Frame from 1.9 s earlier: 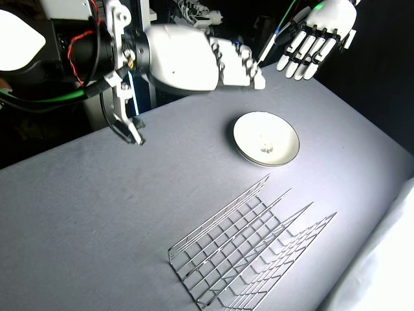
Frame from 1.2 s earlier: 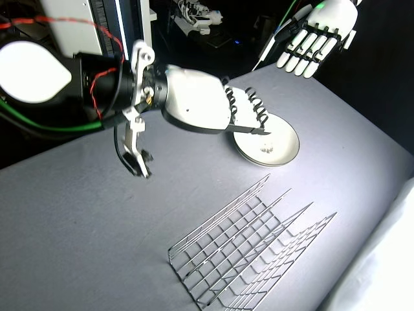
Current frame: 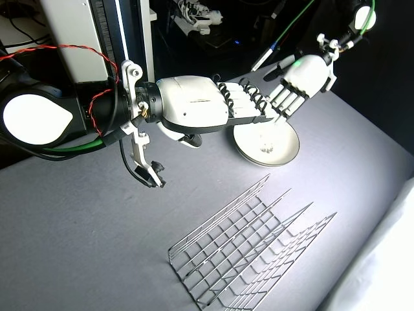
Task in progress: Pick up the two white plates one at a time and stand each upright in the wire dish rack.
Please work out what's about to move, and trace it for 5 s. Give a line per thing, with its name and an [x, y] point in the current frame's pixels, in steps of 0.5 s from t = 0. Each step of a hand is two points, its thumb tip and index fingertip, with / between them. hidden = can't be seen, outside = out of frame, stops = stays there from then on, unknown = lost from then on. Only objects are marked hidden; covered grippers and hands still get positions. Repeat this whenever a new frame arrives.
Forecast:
white plate: [267, 138] [267, 138] [267, 138] [265, 139] [257, 140] [256, 140] [256, 140] [256, 140] [254, 140] [254, 136] [258, 131]
left robot hand: [199, 143]/[274, 111] [197, 141]/[273, 110] [197, 141]/[272, 111] [202, 140]/[273, 111] [201, 145]/[264, 119] [211, 151]/[264, 126] [225, 156]/[267, 134] [235, 155]/[265, 135] [239, 148]/[261, 132] [242, 142]/[266, 124] [248, 131]/[275, 112]
right robot hand: [265, 79]/[264, 112] [271, 87]/[270, 125] [274, 92]/[270, 127] [270, 95]/[266, 128] [256, 100]/[250, 132] [251, 102]/[245, 132] [250, 103]/[245, 131] [250, 102]/[246, 130] [258, 95]/[261, 128] [279, 77]/[293, 116] [290, 65]/[309, 106]

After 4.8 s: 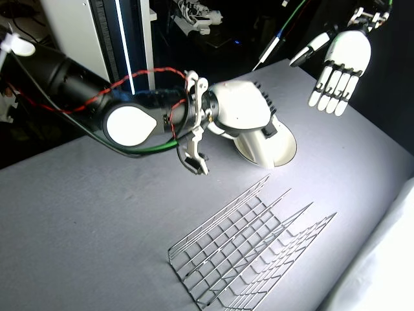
white plate: [254, 130] [264, 133] [275, 137] [277, 160] [271, 197] [255, 232] [233, 253] stops
white plate: [265, 141] [265, 141] [265, 141] hidden hidden [265, 141] [265, 141] [265, 141] [267, 141] [270, 140] [273, 138]
wire dish rack: [248, 250] [248, 250] [248, 250] [248, 250] [248, 250] [245, 250] [236, 251] stops
left robot hand: [245, 134]/[269, 113] [254, 127]/[284, 111] [263, 120]/[298, 108] [265, 135]/[310, 128] [259, 168]/[311, 167] [240, 213]/[281, 221] [215, 235]/[251, 246] [214, 226]/[292, 244] [221, 172]/[320, 176] [219, 143]/[308, 131] [211, 144]/[289, 124]
right robot hand: [291, 65]/[311, 105] [289, 66]/[306, 108] [287, 68]/[301, 110] [278, 79]/[291, 119] [266, 93]/[279, 131] [265, 97]/[277, 136] [265, 99]/[276, 137] [266, 99]/[277, 137] [268, 100]/[280, 138] [269, 102]/[283, 140] [269, 104]/[287, 142]

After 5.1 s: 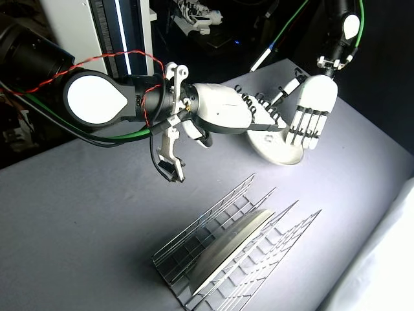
white plate: [274, 138] [277, 136] [278, 135] [278, 135] [278, 134] [277, 134] [271, 136] [267, 131] [267, 117] [279, 103] [277, 119]
left robot hand: [209, 144]/[283, 122] [216, 141]/[283, 120] [230, 148]/[289, 126] [244, 155]/[295, 134] [257, 149]/[290, 132] [262, 145]/[286, 130] [258, 146]/[282, 130] [257, 132]/[280, 118] [255, 113]/[282, 101] [266, 91]/[295, 82] [262, 104]/[293, 97]
right robot hand: [269, 105]/[288, 143] [267, 104]/[287, 142] [268, 104]/[287, 142] [268, 104]/[287, 142] [268, 104]/[287, 142] [268, 103]/[288, 141] [271, 96]/[288, 134] [274, 82]/[290, 123] [281, 73]/[296, 118] [288, 67]/[302, 113] [287, 64]/[301, 109]

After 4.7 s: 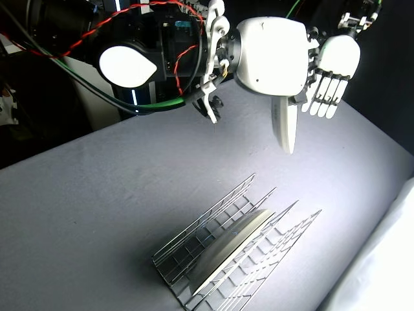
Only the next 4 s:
white plate: [232, 251] [232, 251] [232, 251] [231, 252] [231, 255] [245, 266] [243, 265] stops
white plate: [285, 98] [273, 128] [262, 157] [250, 183] [236, 200] [241, 210] stops
wire dish rack: [234, 251] [234, 251] [234, 251] [233, 251] [230, 250] [239, 260] stops
left robot hand: [270, 84]/[300, 76] [258, 113]/[290, 106] [246, 142]/[279, 135] [234, 169]/[268, 163] [222, 188]/[256, 183] [223, 188]/[301, 185] [214, 166]/[294, 148] [205, 143]/[286, 111] [197, 126]/[279, 82]
right robot hand: [290, 65]/[304, 111] [286, 64]/[300, 108] [282, 64]/[296, 106] [279, 64]/[292, 104] [276, 64]/[289, 104] [276, 65]/[289, 106] [279, 65]/[292, 104] [281, 64]/[295, 103] [283, 64]/[298, 102]

